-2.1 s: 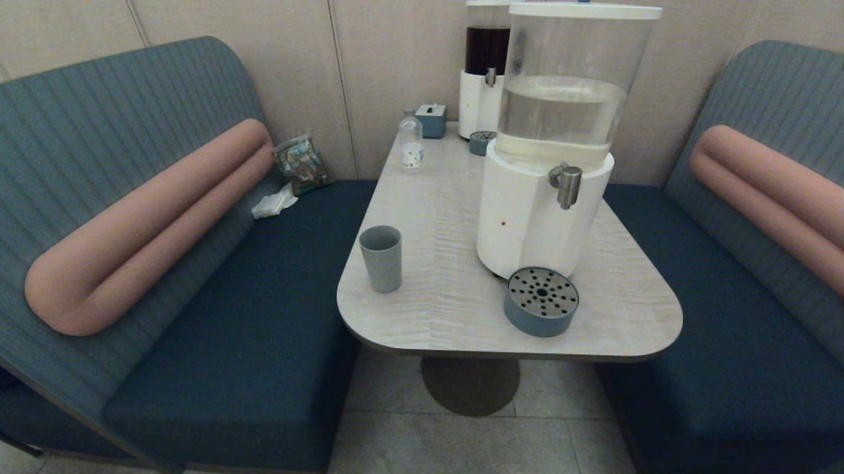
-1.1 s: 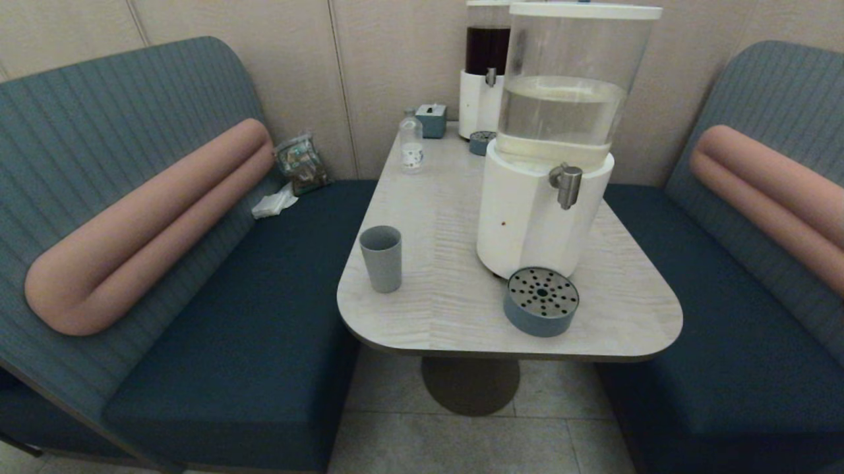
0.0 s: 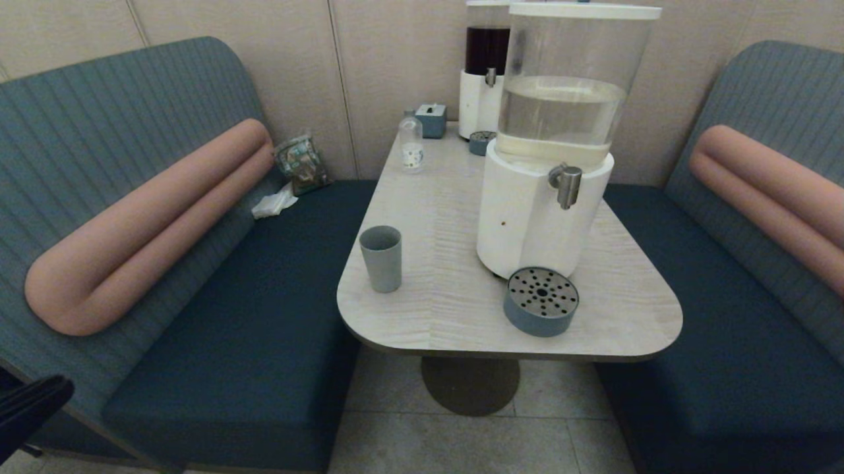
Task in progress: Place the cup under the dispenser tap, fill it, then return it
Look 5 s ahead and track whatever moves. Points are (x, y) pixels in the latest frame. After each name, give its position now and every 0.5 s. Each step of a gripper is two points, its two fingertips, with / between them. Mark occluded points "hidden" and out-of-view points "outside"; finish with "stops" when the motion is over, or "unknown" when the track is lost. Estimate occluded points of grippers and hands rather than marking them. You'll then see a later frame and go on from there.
robot's left gripper: (64, 382)/(66, 383) (208, 283)/(247, 292) (294, 298)/(338, 315) (313, 312)/(360, 332) (332, 296)/(379, 316) (340, 281)/(387, 299) (344, 264)/(392, 279) (348, 255)/(395, 269) (353, 251)/(399, 265) (357, 245)/(400, 256) (362, 248)/(391, 257)

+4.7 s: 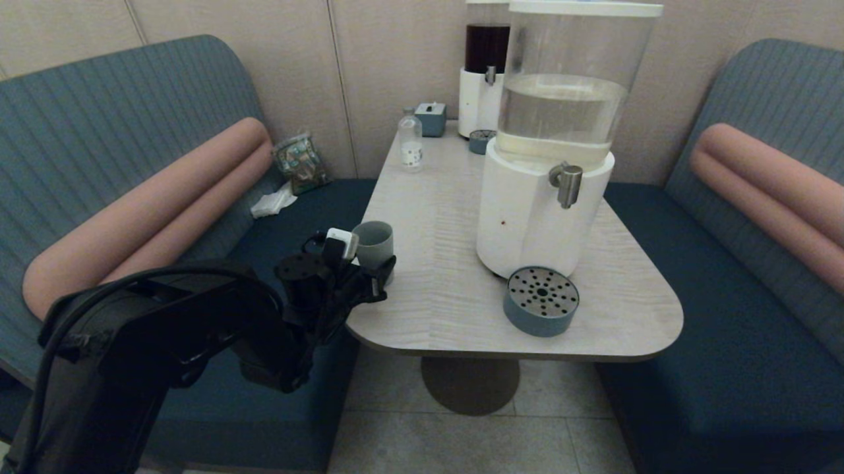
grey plastic cup: (374, 254) (376, 252) (426, 265) (489, 283) (553, 300) (563, 288) (553, 276) (549, 268) (545, 263) stops
robot's left gripper: (362, 247)/(394, 256) (363, 246)/(392, 255) (408, 247)/(441, 261) (474, 262)/(513, 283) (532, 292)/(574, 320) (549, 276)/(590, 301) (533, 264)/(570, 284) (535, 259)/(571, 278) (528, 255)/(562, 273) stops

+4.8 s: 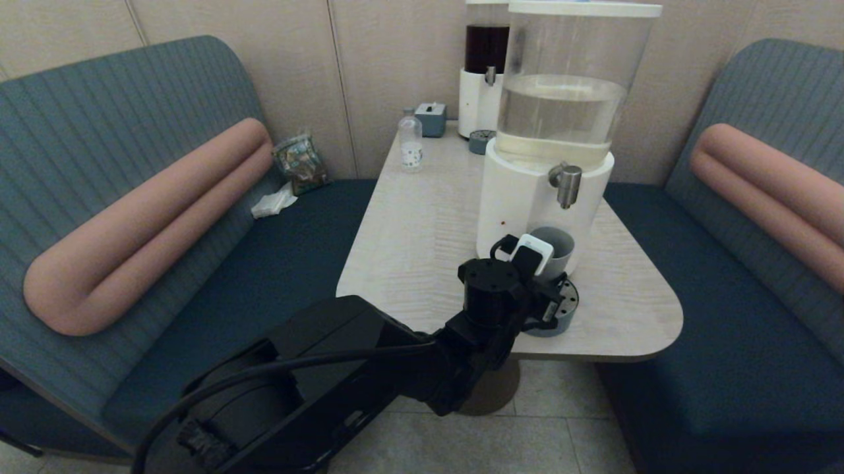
robot's left gripper: (528, 255)/(561, 273) (527, 246)/(562, 263) (529, 244)/(564, 261) (532, 243)/(567, 259) (526, 244)/(564, 262) (519, 240)/(569, 263) (516, 232)/(577, 261) (482, 181)/(552, 212) (223, 124)/(225, 125) outside outside

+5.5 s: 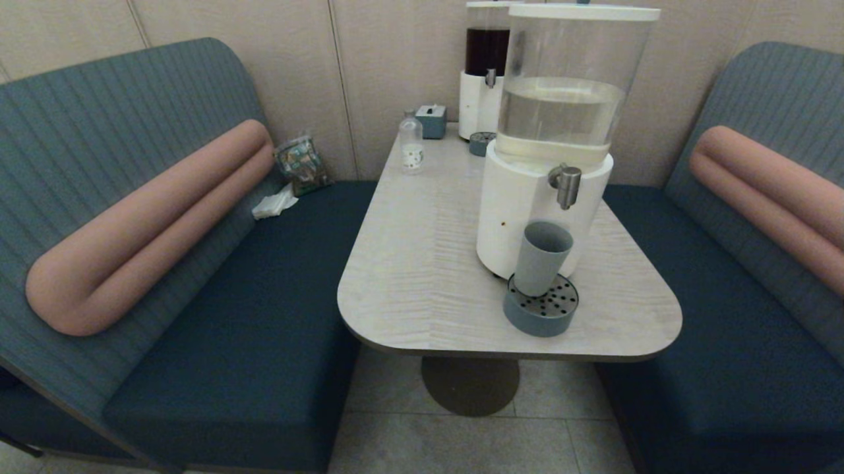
robot's right gripper: outside outside outside outside outside outside (840, 132)/(842, 133) (698, 154)/(700, 154) (643, 162)/(645, 162) (608, 150)/(609, 150) (589, 158)/(591, 158)

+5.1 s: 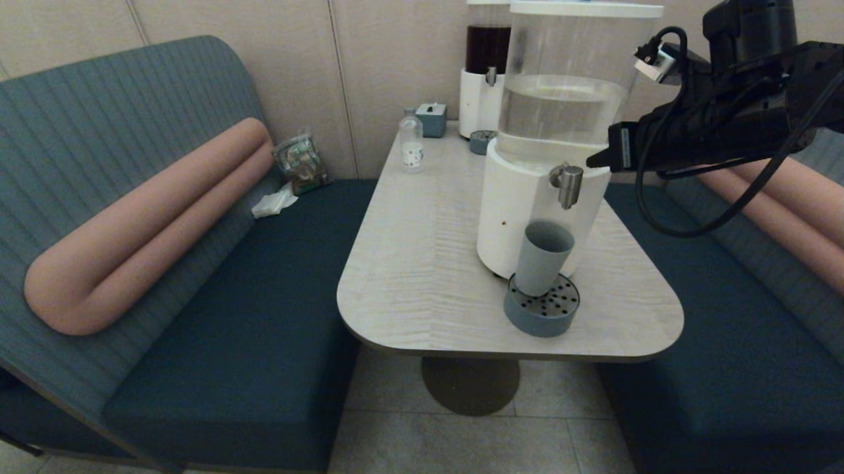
robot's right gripper: (588, 157)/(589, 157) (583, 158)/(584, 158) (580, 153)/(581, 153) (576, 156)/(577, 156) (571, 158)/(572, 158) (565, 160)/(566, 161) (557, 166)/(558, 166) (553, 170)/(554, 170) (544, 174)/(545, 174) (540, 176)/(541, 176) (547, 156)/(548, 156)

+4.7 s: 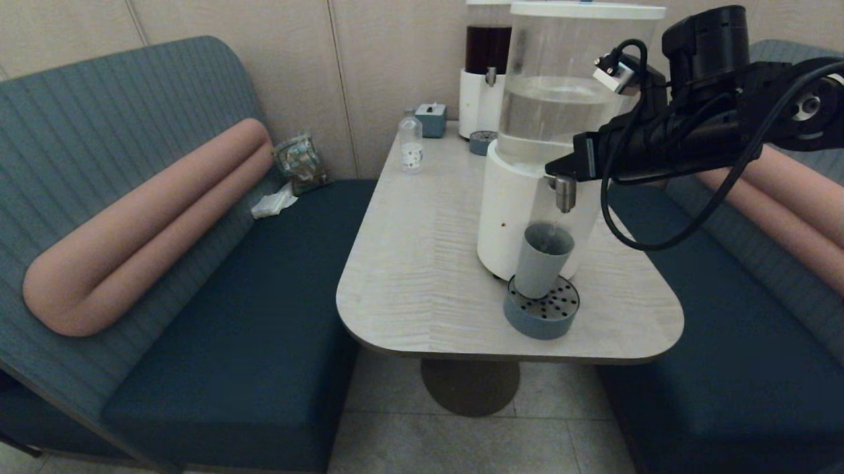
robot's right gripper: (541, 174)/(542, 174) (565, 132)/(566, 132) (601, 140)/(602, 140) (581, 140)/(583, 139) (553, 158)/(554, 157) (547, 167)/(549, 167) (544, 175)/(545, 174) (548, 166)/(550, 165) (558, 166)/(560, 166) (565, 162)/(567, 162) (608, 91)/(610, 90)

